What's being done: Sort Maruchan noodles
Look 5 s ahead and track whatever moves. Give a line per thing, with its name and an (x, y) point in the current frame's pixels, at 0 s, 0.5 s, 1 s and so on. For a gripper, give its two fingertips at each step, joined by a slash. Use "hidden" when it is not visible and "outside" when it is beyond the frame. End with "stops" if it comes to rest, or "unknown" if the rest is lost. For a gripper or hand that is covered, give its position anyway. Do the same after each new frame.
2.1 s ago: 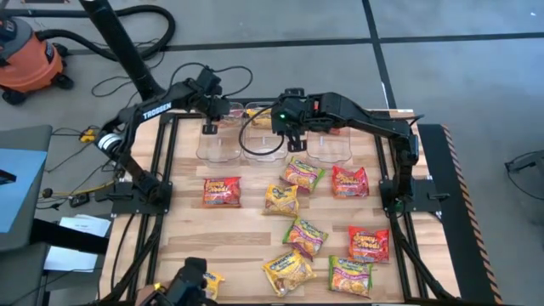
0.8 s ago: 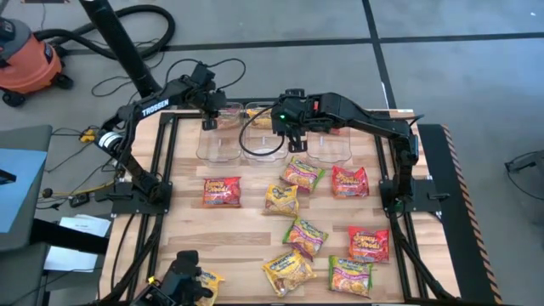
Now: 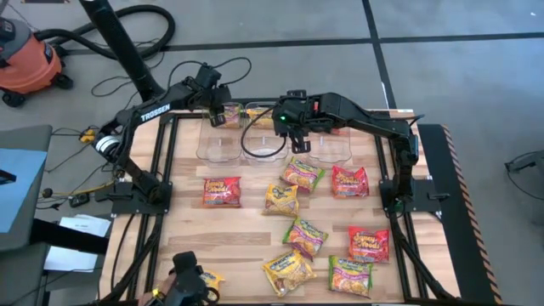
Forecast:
robot's left gripper: (222, 101)/(224, 106) (224, 94)/(227, 100) (231, 104)/(233, 111) (235, 122)/(236, 129) stops
robot's right gripper: (289, 126)/(289, 118) (304, 128)/(305, 119) (305, 143)/(306, 135) (334, 151)/(337, 144) (352, 188)/(357, 178) (364, 218)/(370, 206) (365, 229)/(370, 217) (362, 235)/(367, 224) (360, 240)/(364, 230) (361, 238)/(364, 231) (361, 236)/(361, 235)

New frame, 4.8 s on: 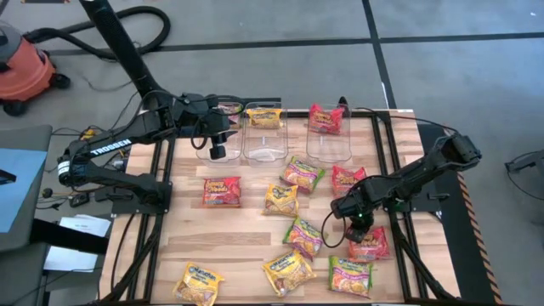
red noodle packet: (368, 243) (359, 240) (352, 227) (348, 212) (348, 200) (346, 197) (343, 196) (343, 197) (344, 199) (339, 190) (336, 162)
robot's right gripper: (360, 236)/(361, 235) (353, 233)/(353, 233) (346, 216)/(346, 216) (343, 204)/(343, 204) (341, 194)/(341, 194) (341, 195)/(342, 193) (338, 192)/(344, 182) (342, 197)/(347, 187) (345, 195)/(345, 194) (339, 192)/(339, 192) (335, 158)/(335, 158)

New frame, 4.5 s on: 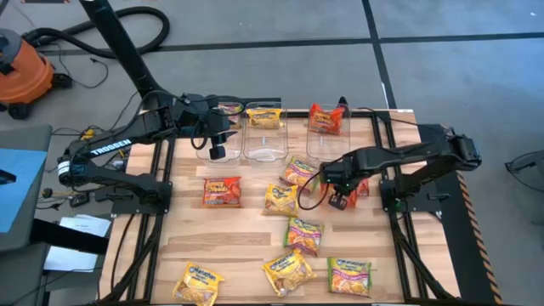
red noodle packet: (339, 190) (336, 162) (333, 133) (329, 125) (326, 128) stops
robot's left gripper: (236, 124)/(237, 131) (236, 124)/(237, 131) (236, 124)/(237, 131) (236, 124)/(237, 131) (235, 125)/(236, 132) (235, 125)/(236, 132) (235, 121)/(236, 129) (228, 106)/(233, 117) (244, 131)/(247, 143) (263, 152)/(264, 164) (274, 176)/(273, 187)
robot's right gripper: (339, 192)/(339, 192) (335, 158)/(335, 158) (335, 120)/(335, 120) (328, 124)/(328, 124) (327, 126)/(327, 124) (328, 128)/(330, 121) (323, 129)/(326, 121) (326, 139)/(329, 131) (324, 143)/(328, 135) (336, 148)/(342, 141) (337, 163)/(343, 155)

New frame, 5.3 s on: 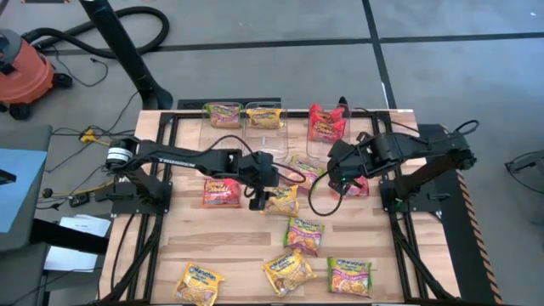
yellow noodle packet: (281, 200) (281, 200) (283, 200) (285, 200) (282, 198) (275, 189) (274, 170) (271, 147) (269, 124) stops
robot's left gripper: (278, 184)/(277, 195) (283, 192)/(281, 203) (280, 198)/(280, 208) (278, 201)/(278, 205) (277, 204)/(277, 204) (274, 195)/(274, 195) (270, 156)/(270, 156) (264, 118)/(264, 118) stops
robot's right gripper: (338, 166)/(344, 158) (338, 167)/(343, 158) (337, 167)/(343, 158) (336, 167)/(342, 158) (336, 166)/(341, 158) (336, 166)/(341, 158) (335, 166)/(341, 158) (334, 159)/(341, 151) (334, 152)/(341, 144) (333, 153)/(339, 146) (333, 157)/(339, 150)

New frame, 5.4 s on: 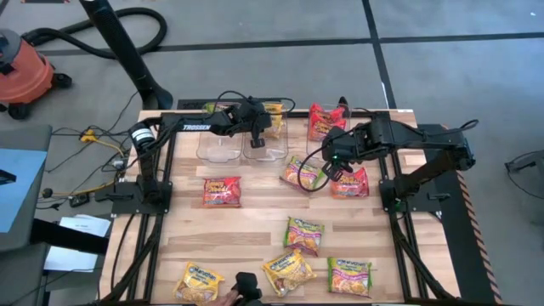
green and pink noodle packet: (303, 236) (303, 236) (303, 236) (303, 236) (303, 236) (303, 236) (304, 236) (304, 236) (304, 235) (302, 232) (291, 217)
robot's left gripper: (265, 122)/(265, 122) (265, 122)/(266, 128) (258, 117)/(260, 123) (251, 134)/(252, 140) (235, 160)/(236, 167) (232, 174)/(232, 181) (232, 174)/(232, 181) (232, 174)/(233, 181) (232, 172)/(233, 179) (232, 172)/(233, 179) (231, 167)/(234, 172)
robot's right gripper: (333, 158)/(339, 150) (333, 158)/(339, 151) (333, 159)/(339, 152) (334, 177)/(339, 168) (334, 208)/(335, 198) (333, 234)/(332, 218) (311, 247)/(312, 232) (307, 251)/(307, 236) (306, 245)/(307, 237) (305, 239)/(305, 239) (295, 231)/(295, 231)

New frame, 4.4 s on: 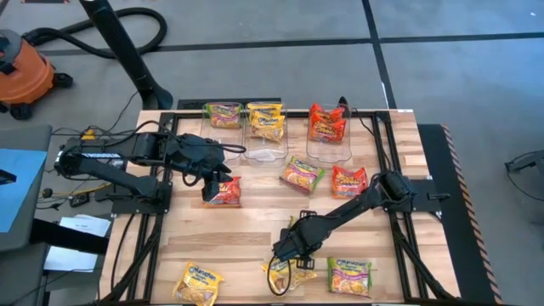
green and pink noodle packet: (304, 235) (293, 220) (282, 205) (271, 189) (261, 170) (253, 165) (247, 163) (245, 162) (245, 162) (243, 155) (233, 135)
robot's left gripper: (232, 172)/(233, 179) (231, 167)/(234, 173) (229, 161)/(234, 167) (232, 155)/(238, 158) (234, 149)/(240, 150) (234, 147)/(239, 148) (234, 155)/(239, 156) (235, 158)/(237, 159) (236, 156)/(237, 158) (235, 149)/(235, 149) (226, 133)/(226, 133)
robot's right gripper: (305, 240)/(305, 240) (296, 234)/(296, 233) (290, 222)/(290, 222) (273, 189)/(273, 189) (266, 170)/(265, 170) (259, 166)/(259, 166) (253, 165)/(253, 165) (248, 165)/(248, 165) (249, 166)/(248, 163) (260, 155)/(260, 149) (290, 130)/(292, 124)

